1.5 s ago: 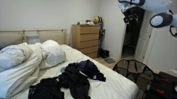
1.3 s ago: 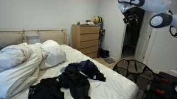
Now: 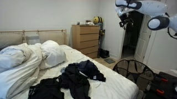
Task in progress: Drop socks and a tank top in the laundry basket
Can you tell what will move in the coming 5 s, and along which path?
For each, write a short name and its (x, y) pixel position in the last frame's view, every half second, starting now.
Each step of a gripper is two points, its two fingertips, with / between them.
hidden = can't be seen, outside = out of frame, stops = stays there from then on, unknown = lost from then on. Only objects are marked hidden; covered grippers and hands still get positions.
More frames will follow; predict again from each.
gripper: (132, 27)/(125, 30) (130, 30)/(123, 32) (119, 35)/(113, 37) (110, 46)/(105, 48) (113, 48)/(108, 51) (114, 48)/(112, 51) (114, 48)/(112, 51) (104, 56)/(100, 58) (98, 64)/(94, 67) (96, 66)/(91, 68) (97, 68)/(92, 71)

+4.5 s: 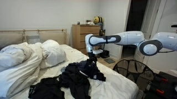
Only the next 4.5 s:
black garment with white tag: (95, 72) (95, 72) (95, 72) (95, 72) (95, 72) (95, 72) (95, 69) (95, 66) (95, 59) (96, 52)
gripper: (95, 66)/(91, 68) (97, 68)/(92, 70) (97, 69)/(93, 71) (96, 70)/(93, 72) (94, 71)/(94, 71) (93, 69)/(93, 69) (89, 57)/(89, 57) (87, 45)/(87, 45) (87, 34)/(87, 34) (93, 24)/(93, 24)

